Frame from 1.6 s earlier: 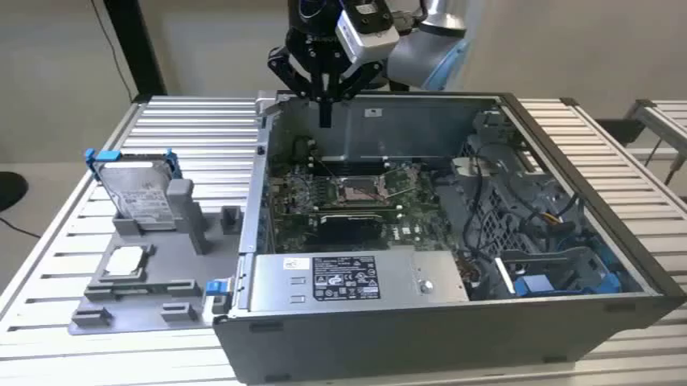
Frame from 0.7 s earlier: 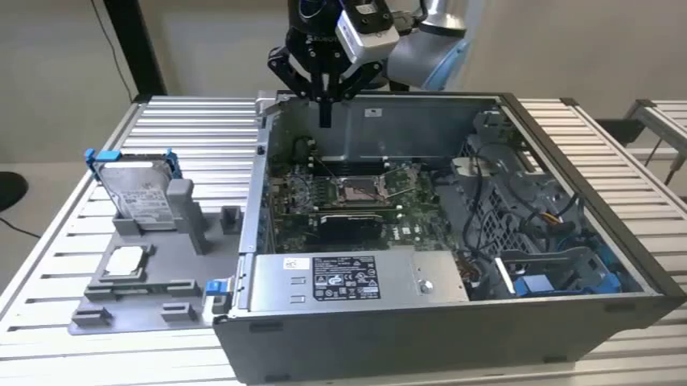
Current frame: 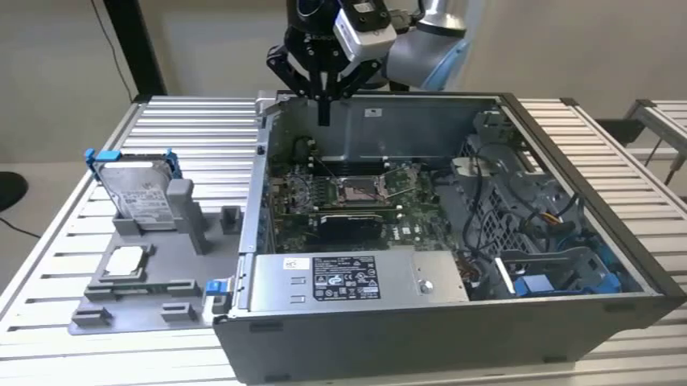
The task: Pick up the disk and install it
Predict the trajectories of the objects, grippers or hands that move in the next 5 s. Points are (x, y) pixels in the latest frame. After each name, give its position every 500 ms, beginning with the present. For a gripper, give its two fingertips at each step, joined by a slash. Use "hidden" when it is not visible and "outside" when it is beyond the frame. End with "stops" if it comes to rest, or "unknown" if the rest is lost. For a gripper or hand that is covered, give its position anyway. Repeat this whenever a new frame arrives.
gripper: (329, 119)/(329, 119) (321, 111)/(321, 111) (310, 107)/(310, 107) (298, 107)/(298, 107) (289, 107)/(289, 107) (284, 108)/(284, 108) (277, 109)/(277, 109) (269, 110)/(269, 110) (265, 110)/(265, 110) (261, 110)/(261, 110) (258, 111)/(258, 111)

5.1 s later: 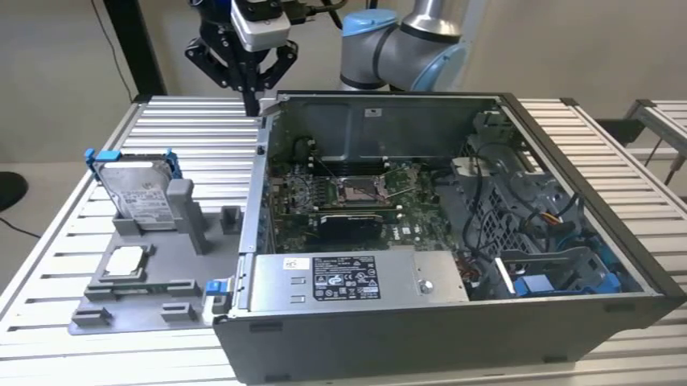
gripper: (257, 111)/(257, 111) (254, 111)/(254, 111) (251, 111)/(251, 111) (247, 111)/(247, 111) (244, 111)/(244, 111) (240, 112)/(240, 112) (239, 112)/(239, 112) (238, 112)/(238, 112) (237, 112)/(237, 112) (228, 112)/(228, 112) (213, 113)/(213, 113)

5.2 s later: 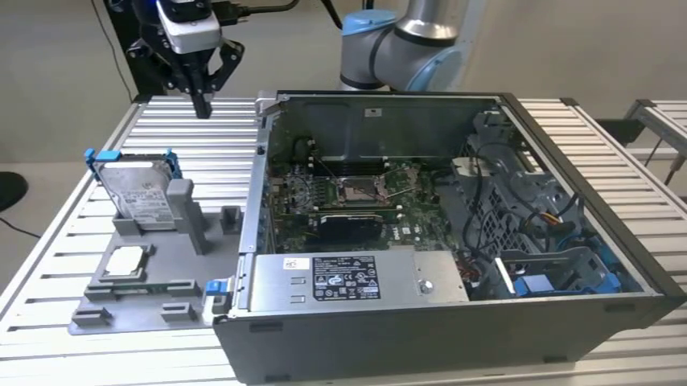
gripper: (206, 113)/(206, 113) (190, 114)/(190, 114) (173, 114)/(173, 114) (155, 114)/(155, 114) (139, 115)/(139, 115) (127, 118)/(127, 118) (119, 121)/(119, 121) (110, 125)/(110, 125) (100, 127)/(100, 127) (93, 127)/(93, 127) (92, 127)/(92, 127)

